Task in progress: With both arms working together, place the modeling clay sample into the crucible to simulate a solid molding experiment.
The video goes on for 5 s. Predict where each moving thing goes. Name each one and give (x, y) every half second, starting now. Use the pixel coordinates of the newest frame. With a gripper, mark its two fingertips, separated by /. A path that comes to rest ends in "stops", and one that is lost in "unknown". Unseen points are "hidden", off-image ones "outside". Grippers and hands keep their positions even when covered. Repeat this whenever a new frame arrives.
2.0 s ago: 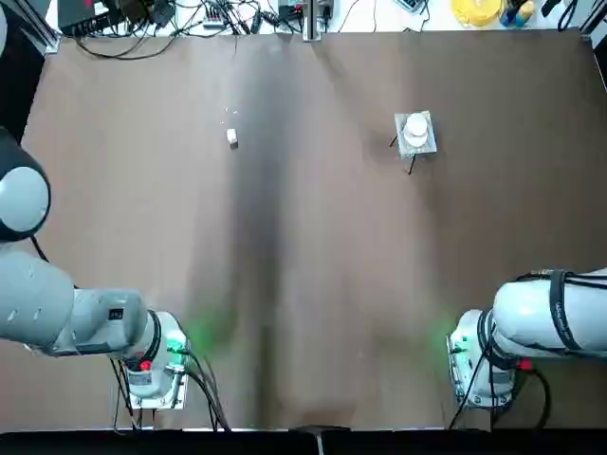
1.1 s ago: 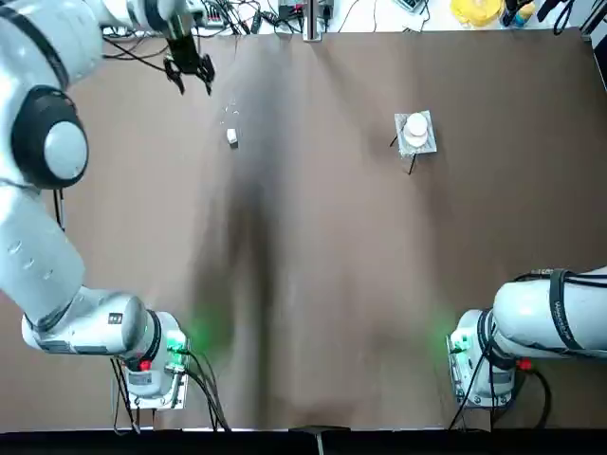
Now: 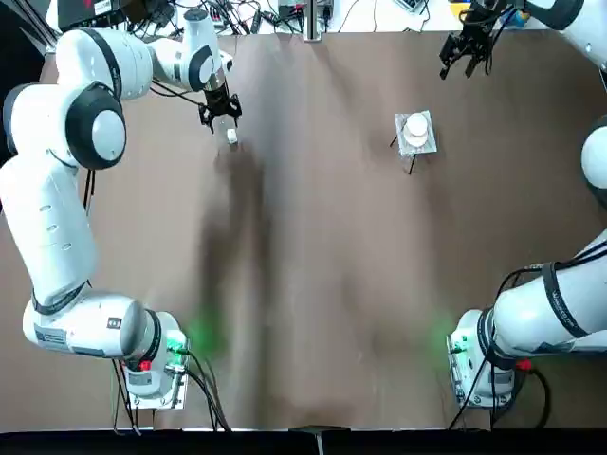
white modeling clay piece: (231, 136) (231, 136) (231, 136) (231, 136) (231, 136) (231, 133) (230, 125) (236, 110) (247, 89) (268, 87) (283, 94)
small white crucible: (416, 124) (416, 124) (416, 124) (416, 124) (416, 124) (413, 122) (399, 111) (374, 108) (342, 109) (315, 116) (305, 111)
left gripper: (212, 134)/(237, 128) (217, 139)/(239, 133) (220, 144)/(237, 138) (223, 143)/(237, 138) (226, 142)/(236, 138) (227, 139)/(236, 136) (226, 131)/(234, 127) (232, 114)/(240, 111) (242, 93)/(252, 89) (263, 90)/(272, 87) (279, 99)/(289, 94)
right gripper: (443, 79)/(468, 77) (429, 104)/(443, 106) (425, 120)/(434, 122) (424, 122)/(431, 124) (424, 124)/(428, 125) (421, 122)/(424, 124) (407, 112)/(410, 114) (382, 110)/(384, 112) (349, 113)/(352, 115) (322, 121)/(325, 123) (311, 117)/(313, 120)

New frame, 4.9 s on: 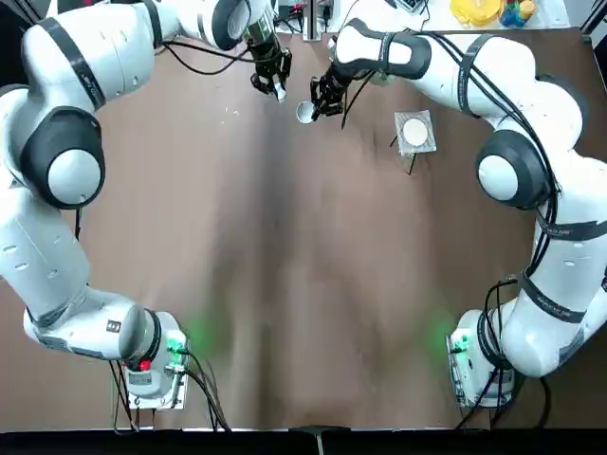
white modeling clay piece: (280, 93) (290, 97) (295, 99) (298, 101) (299, 104) (300, 101) (313, 97) (332, 95) (371, 85) (403, 95) (412, 113)
small white crucible: (306, 112) (302, 110) (299, 112) (299, 109) (300, 108) (300, 102) (313, 98) (332, 95) (372, 85) (404, 96) (414, 114)
left gripper: (276, 97)/(285, 92) (286, 102)/(295, 97) (291, 102)/(300, 97) (293, 104)/(302, 99) (292, 107)/(305, 100) (290, 107)/(307, 98) (254, 90)/(276, 80) (201, 64)/(228, 56) (140, 47)/(172, 55) (117, 48)/(150, 54) (114, 41)/(148, 47)
right gripper: (312, 118)/(315, 120) (307, 116)/(310, 119) (304, 117)/(307, 120) (305, 115)/(308, 117) (305, 114)/(308, 117) (306, 108)/(309, 111) (319, 102)/(322, 105) (339, 98)/(342, 101) (379, 86)/(382, 89) (411, 96)/(414, 99) (421, 114)/(424, 116)

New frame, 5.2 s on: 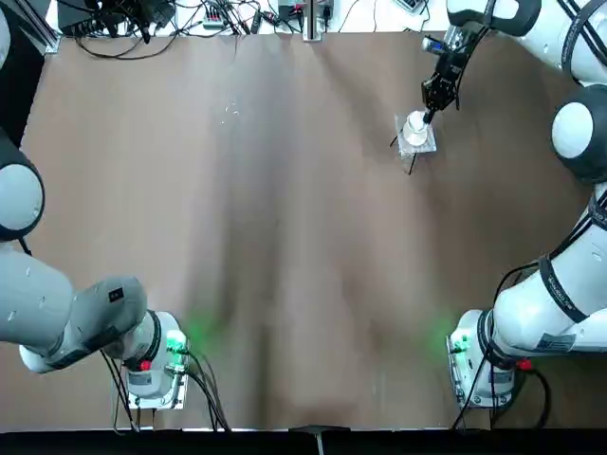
right gripper: (425, 121)/(428, 123) (424, 122)/(427, 125) (424, 124)/(427, 127) (423, 127)/(426, 129) (422, 126)/(429, 129) (423, 121)/(432, 124) (435, 101)/(445, 103) (464, 69)/(475, 71) (495, 37)/(515, 39) (504, 26)/(539, 26) (501, 34)/(535, 33)

